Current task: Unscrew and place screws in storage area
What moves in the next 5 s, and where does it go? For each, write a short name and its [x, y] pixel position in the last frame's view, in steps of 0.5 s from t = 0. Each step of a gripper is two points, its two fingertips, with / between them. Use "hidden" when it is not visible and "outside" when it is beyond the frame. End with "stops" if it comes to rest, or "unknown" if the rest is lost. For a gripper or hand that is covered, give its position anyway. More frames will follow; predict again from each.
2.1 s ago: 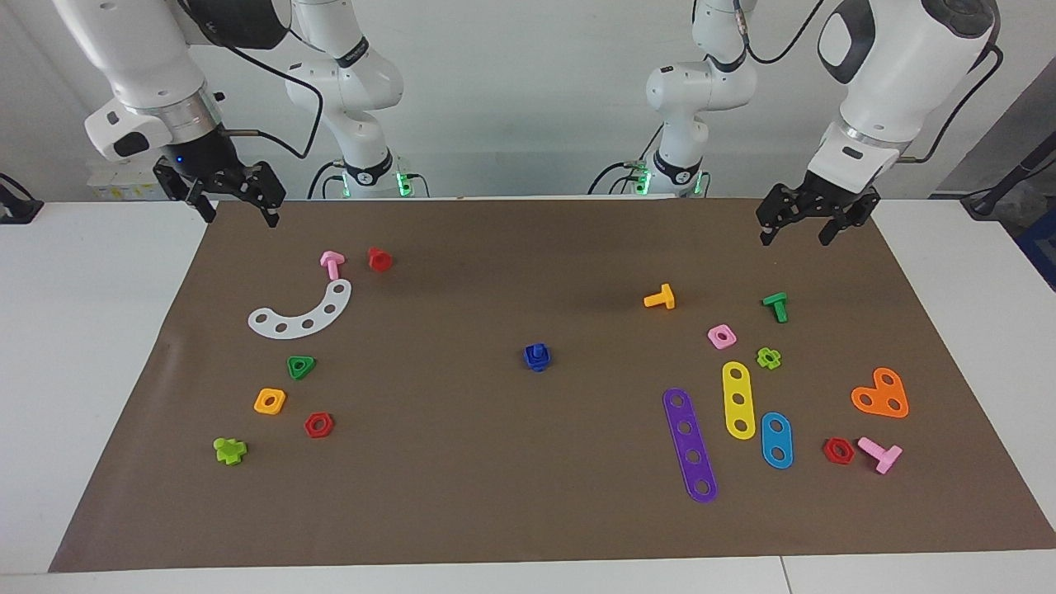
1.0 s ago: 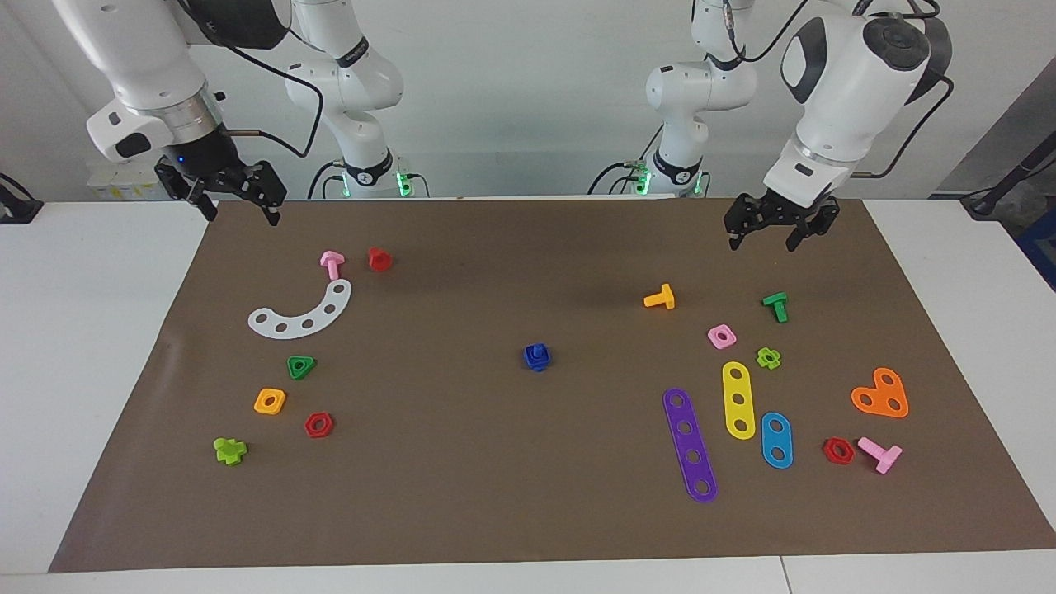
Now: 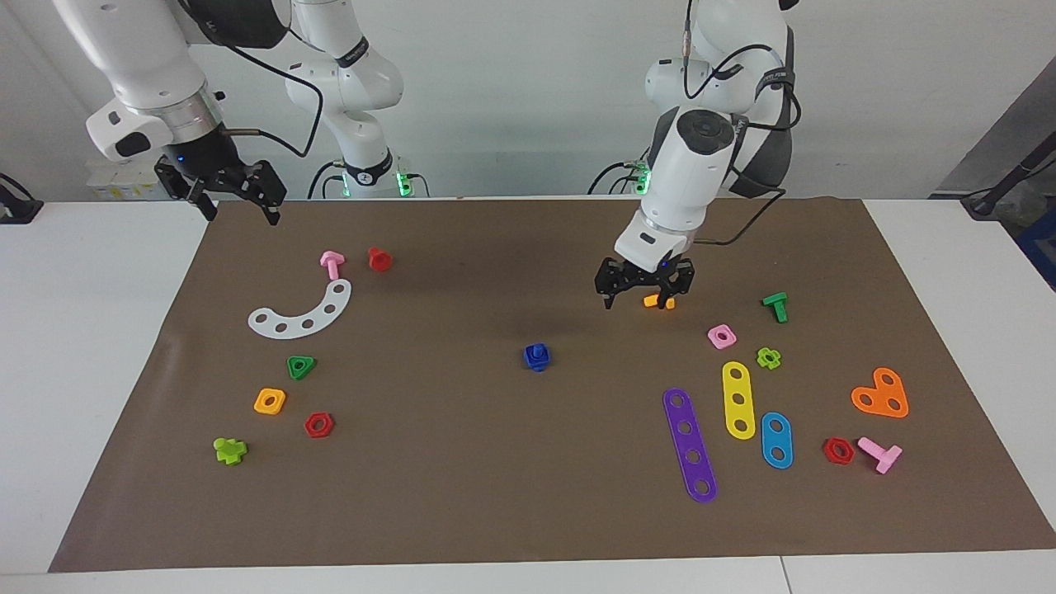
robot's left gripper: [610, 306]/[659, 305] [557, 324]/[604, 324] [528, 349]/[574, 348] [522, 350]/[566, 350] [515, 353]/[557, 353] [516, 354]/[553, 354] [519, 355]/[550, 355] stops

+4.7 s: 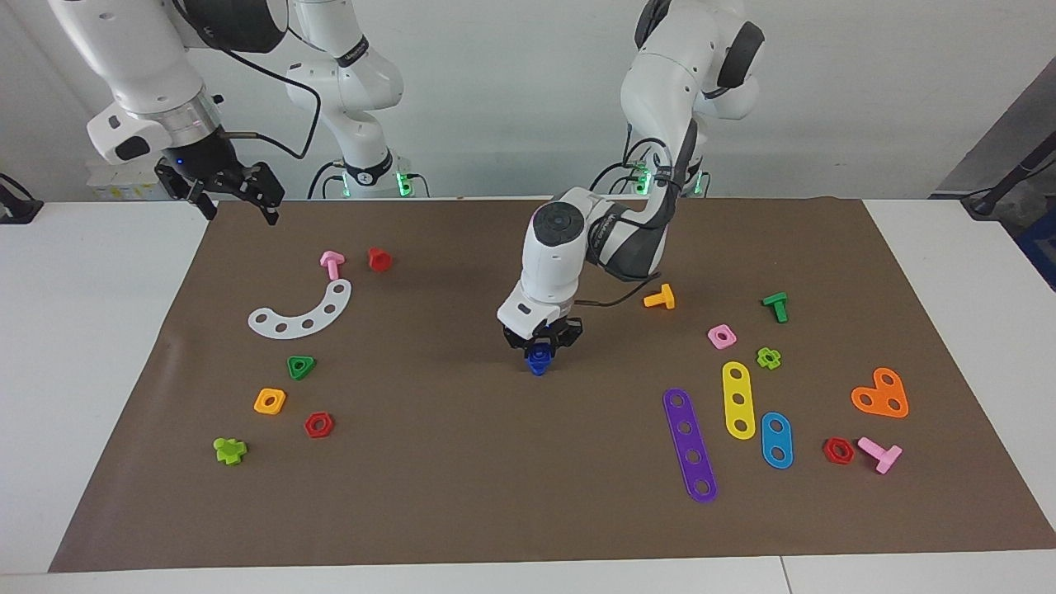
blue square nut: [540, 355] [552, 353] [618, 374] [649, 366] [675, 356] stops
blue triangle-head screw: [538, 363] [538, 363] [538, 363] [538, 363] [538, 363] [538, 363] [538, 363] [538, 363] [538, 363] [528, 361] [455, 350]
robot's left gripper: [527, 356]/[550, 355] [539, 355]/[562, 353] [603, 374]/[627, 371] [652, 364]/[676, 364] [665, 353]/[687, 355] [657, 354]/[698, 358] [701, 339]/[749, 340] [760, 300]/[810, 299] [772, 242]/[825, 240] [779, 228]/[834, 227] [776, 233]/[831, 233]
robot's right gripper: [214, 215]/[271, 220] [212, 214]/[269, 219] [219, 216]/[278, 221] [315, 247]/[372, 251] [446, 285]/[498, 288] [489, 333]/[537, 334] [520, 353]/[565, 350] [525, 359]/[558, 357] [530, 360]/[550, 359] [533, 362]/[543, 361] [450, 344]/[461, 345]

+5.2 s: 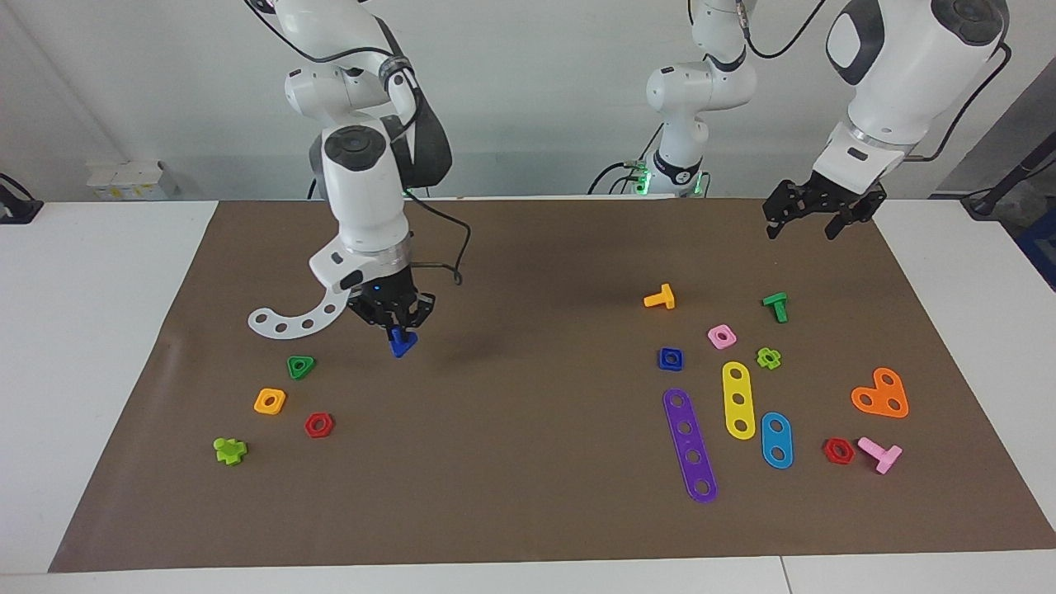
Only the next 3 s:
blue triangle-head screw: [401, 342] [346, 352] [333, 361] stops
robot's right gripper: [396, 338]/[407, 338] [337, 350]/[347, 350] [327, 359]/[336, 359] [321, 359]/[347, 360] [245, 285]/[299, 290] [218, 209]/[275, 216] [218, 209]/[276, 217]

